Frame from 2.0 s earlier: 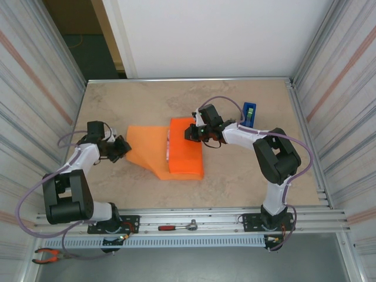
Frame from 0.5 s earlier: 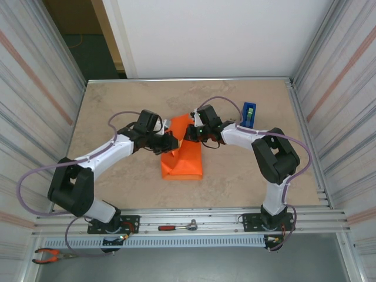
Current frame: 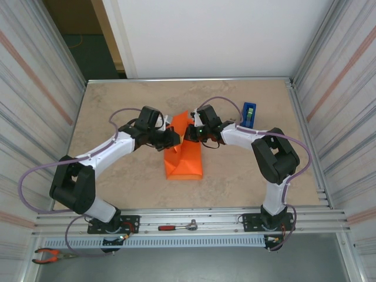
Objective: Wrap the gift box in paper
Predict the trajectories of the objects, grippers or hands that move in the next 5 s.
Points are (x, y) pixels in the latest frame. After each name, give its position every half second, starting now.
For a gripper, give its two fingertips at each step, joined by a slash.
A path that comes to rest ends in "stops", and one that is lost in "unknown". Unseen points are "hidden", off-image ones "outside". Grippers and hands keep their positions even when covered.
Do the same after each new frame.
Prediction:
robot's left gripper: (182, 143)/(182, 142) (190, 152)/(190, 152) (192, 151)/(192, 151) (193, 151)/(193, 151) (194, 150)/(194, 150) (194, 150)/(194, 150) (194, 150)/(194, 150) (194, 150)/(194, 150) (187, 139)/(193, 136) (163, 135)/(170, 131) (164, 141)/(172, 137)
robot's right gripper: (183, 137)/(183, 137) (183, 137)/(183, 137) (182, 137)/(183, 137) (184, 135)/(186, 135) (192, 130)/(206, 135) (202, 129)/(218, 137) (195, 127)/(211, 134) (194, 135)/(206, 142) (194, 137)/(200, 140) (193, 136)/(199, 140) (192, 136)/(198, 139)

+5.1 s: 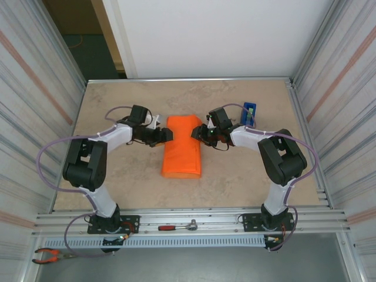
robot's right gripper: (192, 136)/(198, 139) (192, 136)/(197, 139) (203, 127)/(213, 133) (256, 109)/(262, 118) (255, 120)/(258, 125) (250, 122)/(253, 126) (250, 118)/(253, 122) (249, 120)/(251, 123) (249, 120)/(249, 121) stops

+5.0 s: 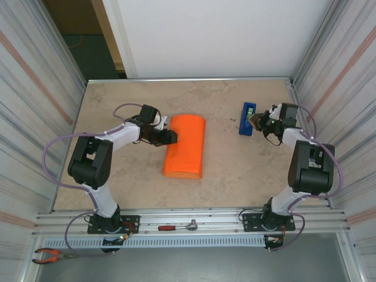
robot's right gripper: (249, 119)/(249, 119) (249, 125)/(249, 126) (248, 130)/(249, 131) (240, 136)/(240, 136) (228, 123)/(228, 123) (203, 129)/(203, 129) (201, 138)/(201, 138) (197, 138)/(201, 138) (198, 137)/(202, 138) (202, 136)/(205, 136) (204, 138)/(207, 138)

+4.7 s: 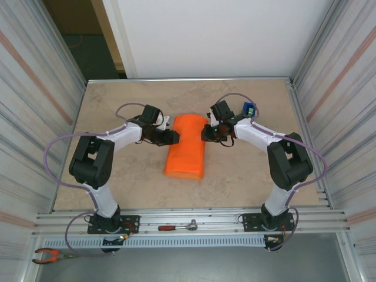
robot's left gripper: (172, 143)/(179, 143) (172, 143)/(179, 143) (172, 143)/(179, 143) (172, 143)/(179, 142) (173, 145)/(180, 144) (168, 143)/(176, 141) (159, 129)/(167, 124) (158, 135)/(167, 130) (155, 139)/(167, 133) (156, 152)/(169, 147) (156, 152)/(169, 148)
robot's right gripper: (203, 138)/(206, 138) (207, 139)/(209, 139) (201, 139)/(202, 139) (207, 142)/(208, 142) (207, 142)/(208, 142) (204, 138)/(205, 138) (203, 133)/(204, 133) (195, 133)/(195, 133) (191, 126)/(210, 129) (208, 131)/(227, 137) (208, 138)/(224, 142)

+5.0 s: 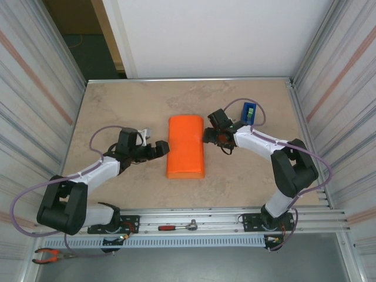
robot's left gripper: (156, 152)/(169, 148) (156, 152)/(169, 148) (156, 151)/(170, 147) (160, 155)/(173, 151) (159, 160)/(175, 160) (156, 164)/(173, 165) (155, 165)/(172, 165) (155, 164)/(172, 166) (159, 159)/(173, 162) (163, 159)/(173, 161) (165, 160)/(170, 161)
robot's right gripper: (208, 138)/(224, 142) (206, 139)/(223, 143) (208, 142)/(224, 147) (206, 142)/(223, 147) (196, 153)/(215, 155) (192, 162)/(211, 163) (191, 161)/(210, 162) (193, 160)/(210, 162) (193, 161)/(208, 162) (199, 162)/(202, 162) (200, 163)/(201, 163)

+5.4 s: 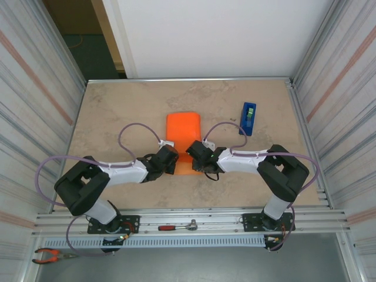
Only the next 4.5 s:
robot's left gripper: (168, 160)/(169, 160) (168, 160)/(172, 161) (171, 158)/(173, 159) (168, 157)/(177, 159) (164, 151)/(181, 155) (157, 150)/(176, 152) (153, 150)/(173, 151) (156, 121)/(172, 115) (171, 121)/(179, 117) (173, 118)/(177, 115)
robot's right gripper: (197, 163)/(203, 164) (196, 161)/(202, 162) (197, 160)/(203, 161) (195, 159)/(204, 161) (197, 152)/(210, 155) (196, 154)/(215, 158) (199, 153)/(218, 157) (198, 111)/(214, 120) (189, 113)/(201, 121) (192, 116)/(200, 123)

